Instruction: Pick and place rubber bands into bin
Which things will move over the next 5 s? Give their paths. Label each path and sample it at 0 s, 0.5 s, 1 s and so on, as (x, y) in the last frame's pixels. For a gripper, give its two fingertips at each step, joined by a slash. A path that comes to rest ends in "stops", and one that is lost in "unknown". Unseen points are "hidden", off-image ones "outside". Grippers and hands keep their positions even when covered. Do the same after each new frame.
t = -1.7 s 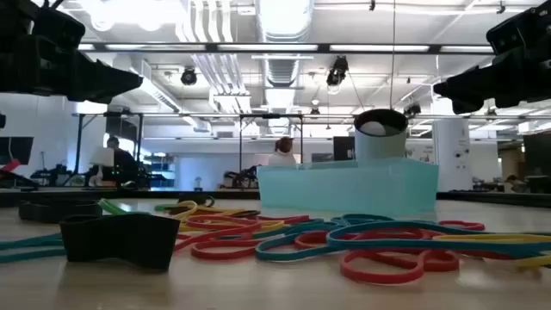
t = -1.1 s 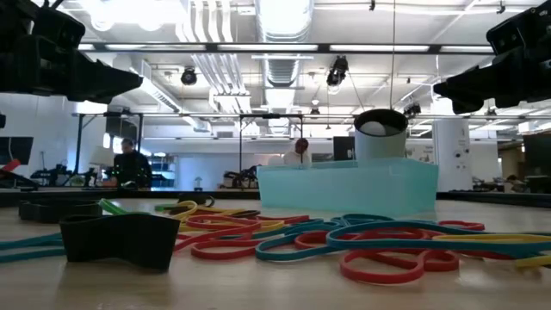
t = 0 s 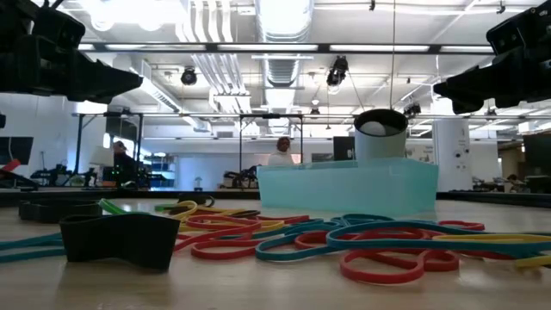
robot's left gripper: (143, 96)/(138, 95) (143, 96)/(138, 95) (145, 84)/(141, 82) (147, 68)/(143, 65) (147, 55)/(143, 50) (139, 112)/(133, 103) (138, 104)/(131, 93) (136, 98)/(126, 88) (126, 105)/(114, 96) (127, 108)/(114, 101) (125, 128)/(113, 120)
robot's right gripper: (446, 84)/(435, 89) (446, 84)/(435, 89) (441, 67)/(431, 76) (469, 2)/(451, 19) (463, 70)/(446, 87) outside outside outside outside outside outside

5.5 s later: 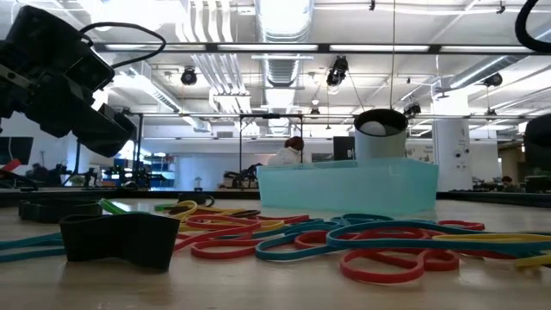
wide black rubber band: hidden (458, 79) (418, 107) (383, 137) (369, 157) (352, 182) (338, 202) stops
long black rubber band: (60, 211) (60, 211) (60, 211) (60, 211) (60, 211) (60, 211) (60, 211) (60, 211) (136, 170) (231, 118) (280, 136)
robot's left gripper: (123, 139)/(111, 132) (123, 138)/(112, 131) (136, 121)/(125, 115) (136, 121)/(125, 114) (136, 121)/(125, 115) (134, 141)/(124, 138) (103, 192)/(95, 190) (85, 227)/(78, 228) (130, 190)/(130, 190) (245, 81)/(245, 81) (305, 110)/(305, 110)
robot's right gripper: outside outside (389, 109)/(389, 109) (372, 141)/(373, 138) (368, 147)/(368, 139) (352, 139)/(351, 137) (390, 59)/(375, 67) outside outside outside outside

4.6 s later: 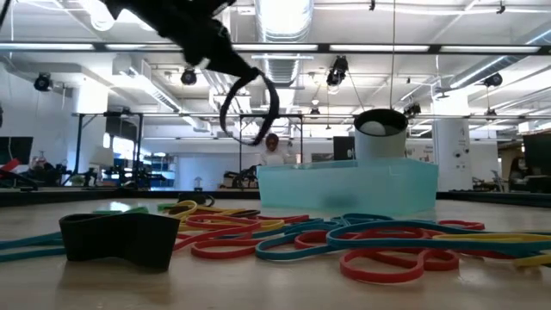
long black rubber band: (250, 108) (287, 143) (317, 171) hidden hidden hidden hidden hidden hidden hidden hidden
yellow rubber band: hidden hidden hidden hidden hidden hidden hidden hidden hidden (516, 186) (435, 115)
robot's left gripper: (257, 78)/(257, 78) (312, 125)/(312, 125) (314, 137)/(317, 139) (292, 112)/(291, 110) (212, 93)/(192, 79) (166, 64)/(138, 48) (161, 60)/(133, 43) stops
robot's right gripper: outside outside outside outside outside outside/(549, 187) outside outside outside (484, 133)/(484, 133) (402, 45)/(402, 45)

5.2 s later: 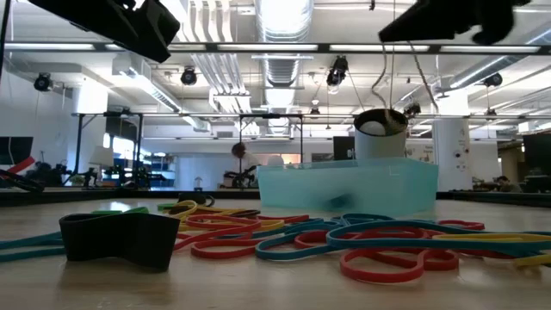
yellow rubber band: (403, 86) (365, 105) hidden hidden hidden hidden hidden hidden hidden hidden hidden
small black rubber band: (199, 201) (199, 201) (199, 201) (199, 201) (199, 201) (199, 201) (222, 178) (279, 123) (307, 122) (313, 141) hidden
robot's left gripper: (167, 59)/(139, 44) (168, 67)/(140, 55) (185, 84)/(170, 84) (194, 143)/(189, 151) (202, 183)/(199, 189) (199, 197)/(197, 200) (229, 173)/(229, 173) (284, 118)/(284, 118) (309, 118)/(309, 118) (313, 137)/(314, 138) (298, 134)/(301, 138)
robot's right gripper: (378, 39)/(378, 39) (342, 87)/(342, 87) (338, 114)/(334, 115) (368, 79)/(353, 85) (425, 23)/(398, 32) (439, 13)/(412, 22) (439, 23)/(417, 30) (440, 30)/(421, 36) (444, 39)/(426, 45) (446, 46)/(429, 51) (456, 69)/(438, 74)

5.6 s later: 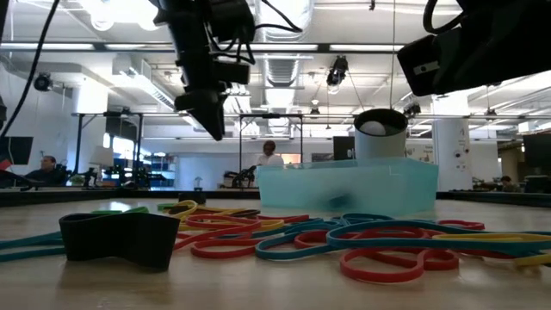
small black rubber band: (192, 198) (192, 198) (192, 198) (192, 198) (192, 198) (192, 198) (194, 199) (199, 193) (234, 156) (279, 120) (301, 125)
robot's left gripper: (220, 133)/(217, 137) (216, 134)/(214, 138) (189, 161)/(186, 165) (197, 176)/(194, 181) (192, 190)/(189, 195) (194, 197)/(191, 200) (193, 197)/(192, 199) (199, 190)/(199, 190) (226, 149)/(226, 149) (290, 100)/(290, 100) (296, 138)/(296, 138)
robot's right gripper: (454, 86)/(438, 90) (454, 86)/(438, 90) (454, 86)/(438, 90) (454, 86)/(439, 90) (454, 87)/(439, 91) (454, 88)/(440, 91) (454, 88)/(440, 91) (455, 90)/(441, 93) (455, 90)/(441, 94) (457, 92)/(441, 96) (459, 97)/(443, 101)

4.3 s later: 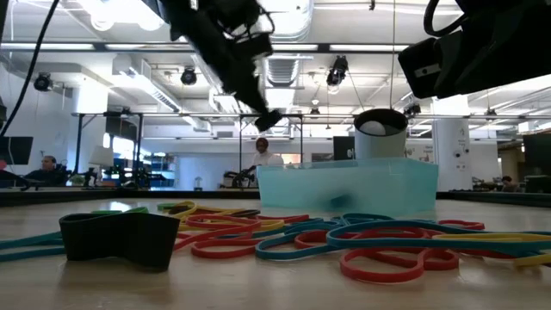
small black rubber band: (268, 121) (296, 120) (309, 134) hidden hidden hidden hidden hidden hidden hidden hidden
robot's left gripper: (270, 115)/(270, 115) (295, 118)/(295, 118) (300, 150)/(300, 150) (313, 129)/(313, 129) (302, 135)/(304, 136) (202, 145)/(200, 144) (159, 177)/(155, 176) (148, 189)/(144, 189) (153, 189)/(149, 189) stops
robot's right gripper: (456, 91)/(440, 94) (459, 98)/(444, 101) (458, 97)/(444, 101) (461, 102)/(446, 105) (462, 105)/(448, 108) (463, 104)/(449, 109) (458, 96)/(444, 100) (508, 113)/(488, 121) (545, 219)/(500, 221) (532, 243)/(500, 242) (527, 210)/(527, 210)

